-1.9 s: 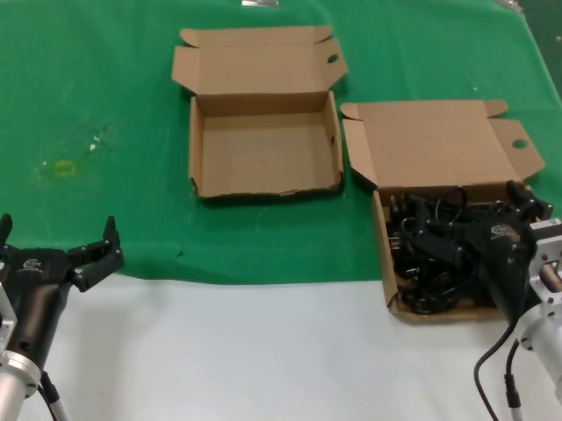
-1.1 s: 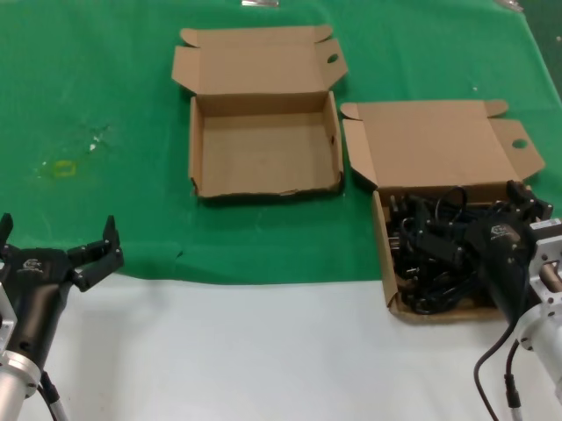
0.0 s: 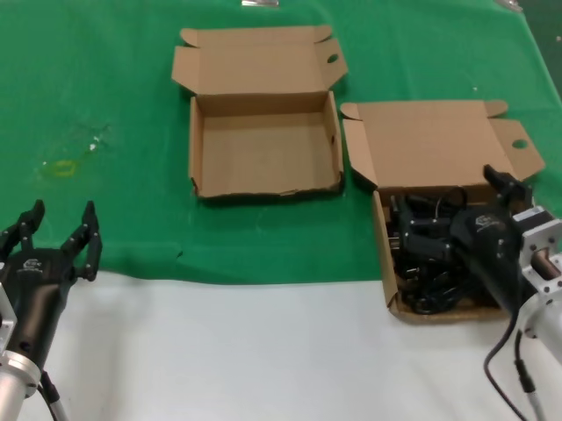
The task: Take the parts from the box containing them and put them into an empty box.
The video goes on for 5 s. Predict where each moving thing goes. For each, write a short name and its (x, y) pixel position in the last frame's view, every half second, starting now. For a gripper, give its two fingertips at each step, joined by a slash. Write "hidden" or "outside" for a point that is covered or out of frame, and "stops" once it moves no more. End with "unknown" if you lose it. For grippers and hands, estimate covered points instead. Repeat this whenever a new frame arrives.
bundled black power cable: (457, 230) (457, 230) (457, 230) (457, 230) (457, 230) (457, 230) (454, 220) (450, 208) (434, 190) (364, 146) (329, 135)
robot's left gripper: (29, 213)/(88, 212) (49, 209)/(71, 208) (57, 208)/(64, 208) stops
robot's right gripper: (404, 205)/(486, 172) (389, 239)/(446, 166) (438, 274)/(448, 182) (471, 274)/(455, 187) (472, 267)/(456, 189) (464, 256)/(453, 198) (458, 246)/(452, 214) (457, 237)/(454, 224) (438, 193)/(437, 180) (365, 152)/(365, 139) (297, 140)/(298, 127)

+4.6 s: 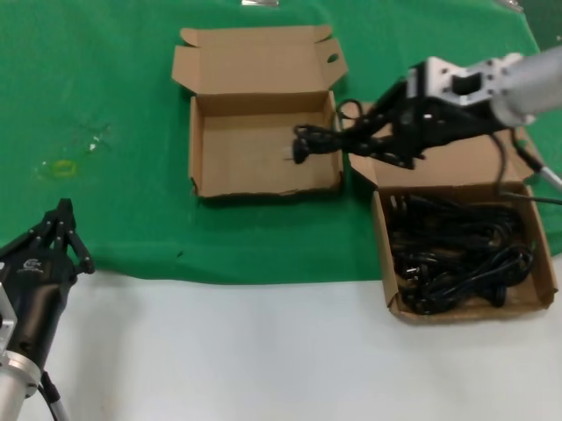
bundled black power cable: (350, 138) (323, 135) (296, 131) (275, 134) (279, 159) stops
robot's left gripper: (57, 208)/(64, 208) (57, 208)/(64, 208) (57, 208)/(64, 208) (57, 208)/(64, 208) (57, 208)/(64, 208) (57, 208)/(64, 208) (50, 209)/(70, 208) (37, 211)/(81, 210) (15, 218)/(99, 216) (5, 223)/(105, 220) (4, 223)/(106, 221)
robot's right gripper: (350, 147)/(350, 134) (288, 138)/(288, 126) (263, 139)/(264, 127) (265, 138)/(266, 126) (266, 138)/(268, 118) (267, 150)/(271, 102) (246, 190)/(261, 124) (234, 217)/(271, 150) (257, 219)/(313, 166) (317, 214)/(386, 177) (401, 207)/(483, 187)

